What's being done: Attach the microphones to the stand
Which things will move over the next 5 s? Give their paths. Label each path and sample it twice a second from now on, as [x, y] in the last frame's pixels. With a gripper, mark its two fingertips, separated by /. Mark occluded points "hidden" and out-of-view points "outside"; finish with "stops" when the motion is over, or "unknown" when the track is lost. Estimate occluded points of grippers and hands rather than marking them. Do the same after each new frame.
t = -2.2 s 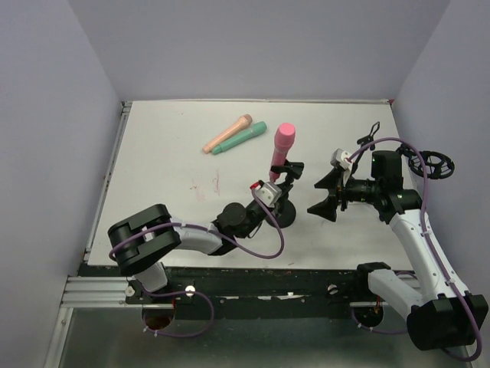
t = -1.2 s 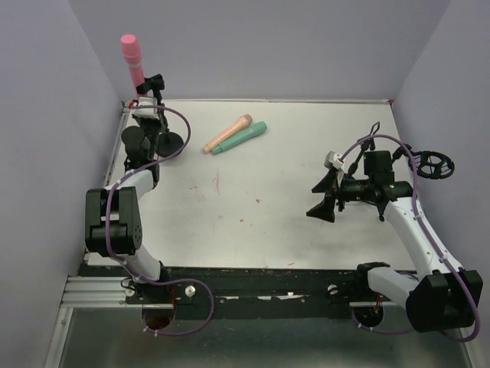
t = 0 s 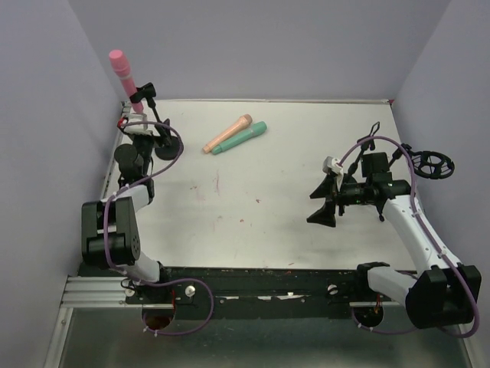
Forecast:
black round-base microphone stand: [353, 166] [353, 166] [353, 166] [353, 166] [353, 166] [352, 166] [351, 166] [341, 168] [294, 172] [267, 175] [268, 176]
robot's left gripper: [143, 116]/[167, 118] [139, 137]/[166, 138] [182, 171]/[204, 179] [181, 173]/[203, 182] [181, 173]/[203, 182] [182, 173]/[203, 182] [182, 173]/[204, 182] [183, 173]/[204, 182] [183, 173]/[205, 182] [185, 170]/[206, 182] [188, 170]/[208, 182]
robot's right gripper: [307, 218]/[310, 196] [311, 217]/[314, 193] [333, 178]/[347, 150] [375, 116]/[402, 120] [379, 111]/[401, 122] [363, 124]/[387, 131] [364, 124]/[383, 128] [357, 124]/[363, 124] [275, 128]/[279, 124] [253, 147]/[254, 142] [256, 160]/[261, 138]

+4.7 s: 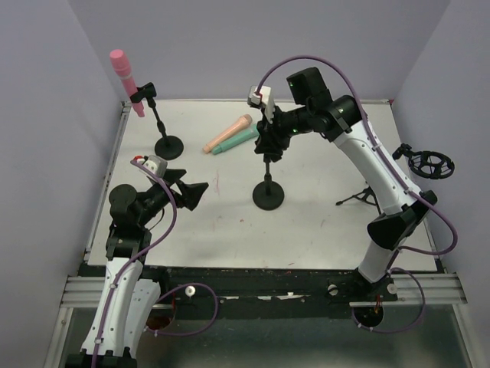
robot's left gripper: [187, 170]/[207, 182] [189, 170]/[209, 182] [188, 171]/[208, 178] [204, 179]/[222, 189] [221, 156]/[234, 152] [248, 144]/[264, 125] [263, 149]/[278, 134] [270, 142]/[275, 136] [268, 140]/[271, 133] [272, 135]/[272, 128] [273, 135]/[272, 128]
robot's right gripper: [254, 153]/[257, 143] [258, 157]/[264, 132] [286, 140]/[298, 112] [292, 170]/[297, 142] [292, 179]/[299, 154] [291, 199]/[297, 181] stops

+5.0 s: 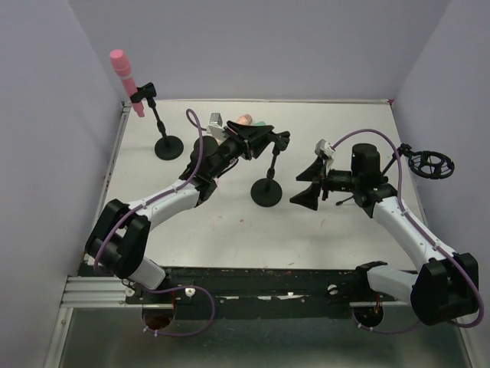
robot's left gripper: [273, 135]/[272, 128] [271, 139]/[273, 126] [258, 140]/[265, 127] [220, 139]/[240, 138] [205, 126]/[228, 134] [214, 135]/[228, 142] [225, 136]/[238, 142] [225, 139]/[239, 143] [212, 131]/[230, 137] [180, 159]/[205, 165] [170, 171]/[196, 177]
robot's right gripper: [290, 198]/[296, 178] [290, 199]/[296, 179] [290, 200]/[296, 179] [291, 202]/[296, 181] [291, 203]/[296, 182] [291, 206]/[296, 185] [291, 206]/[296, 185] [292, 207]/[296, 187] [290, 185]/[298, 166] [294, 156]/[310, 143] [282, 125]/[303, 122]

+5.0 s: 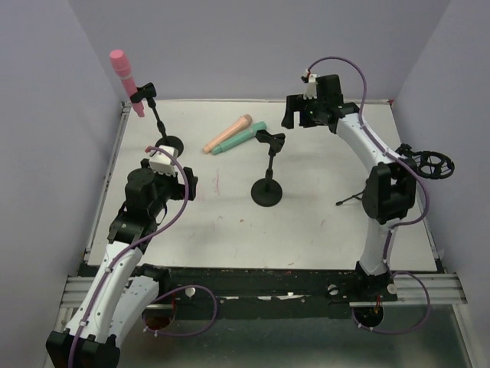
green microphone: [240, 137] [240, 137] [240, 137] [240, 137] [241, 140] [244, 148] [245, 155] [246, 161] [246, 163] [246, 163] [244, 154]
robot's left gripper: [170, 171]/[196, 177] [169, 170]/[195, 176] [168, 170]/[195, 176] [169, 171]/[195, 176] [169, 170]/[195, 175] [168, 169]/[194, 174] [175, 168]/[200, 176] [186, 170]/[209, 181] stops
robot's right gripper: [281, 124]/[303, 122] [258, 122]/[278, 126] [252, 128]/[273, 133] [251, 124]/[271, 130] [252, 128]/[271, 132] [259, 140]/[277, 142] [260, 142]/[281, 142] [258, 148]/[276, 137] [261, 165]/[269, 148] [266, 174]/[271, 158] [265, 173]/[266, 163]

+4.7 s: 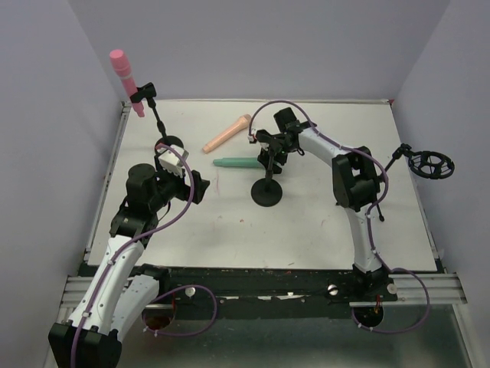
green microphone: [246, 163] [243, 148] [243, 126] [256, 96] [275, 123] [283, 186] [276, 208] [271, 212] [266, 215] [261, 223] [253, 232]
robot's left gripper: [186, 169]/[209, 181] [186, 169]/[209, 181] [185, 168]/[208, 180] [195, 167]/[215, 183] [202, 166]/[215, 184] [211, 159]/[218, 163] [247, 186]/[259, 193] [258, 210]/[270, 221] [263, 217]/[272, 226] [266, 225]/[269, 228] [255, 238]/[257, 242]
robot's right gripper: [266, 174]/[270, 160] [264, 172]/[266, 163] [265, 138]/[267, 127] [279, 102]/[282, 86] [310, 137]/[312, 117] [316, 202]/[314, 185] [307, 211]/[303, 195] [302, 216]/[297, 200] [299, 218]/[293, 202] [298, 220]/[292, 205] [298, 207]/[292, 175]

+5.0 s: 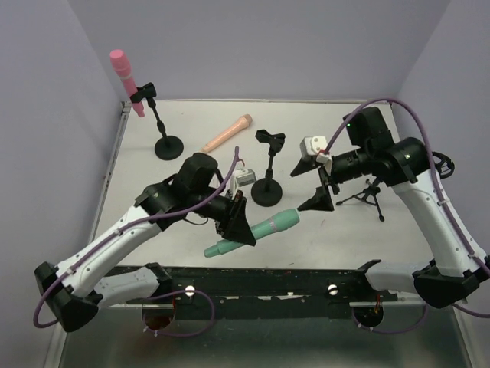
green microphone: [253, 232] [263, 212] [273, 192] [278, 190] [279, 190] [277, 191] [277, 191] [274, 191] [253, 182] [230, 170] [226, 169]
robot's left gripper: [255, 238]/[257, 242] [247, 202]/[250, 209] [272, 193]/[276, 200] [278, 192]/[282, 199] [279, 193]/[284, 200] [277, 199]/[286, 217] [271, 204]/[278, 222] [273, 206]/[276, 212] [251, 197]/[254, 205] [226, 182]/[231, 190] [224, 181]/[229, 189]
robot's right gripper: [298, 208]/[291, 175] [297, 183]/[291, 163] [291, 182]/[281, 165] [290, 176]/[280, 163] [289, 174]/[282, 166] [288, 176]/[282, 167] [288, 176]/[282, 167] [288, 175]/[281, 166] [297, 167]/[288, 149] [288, 154]/[292, 130] [273, 157]/[276, 133]

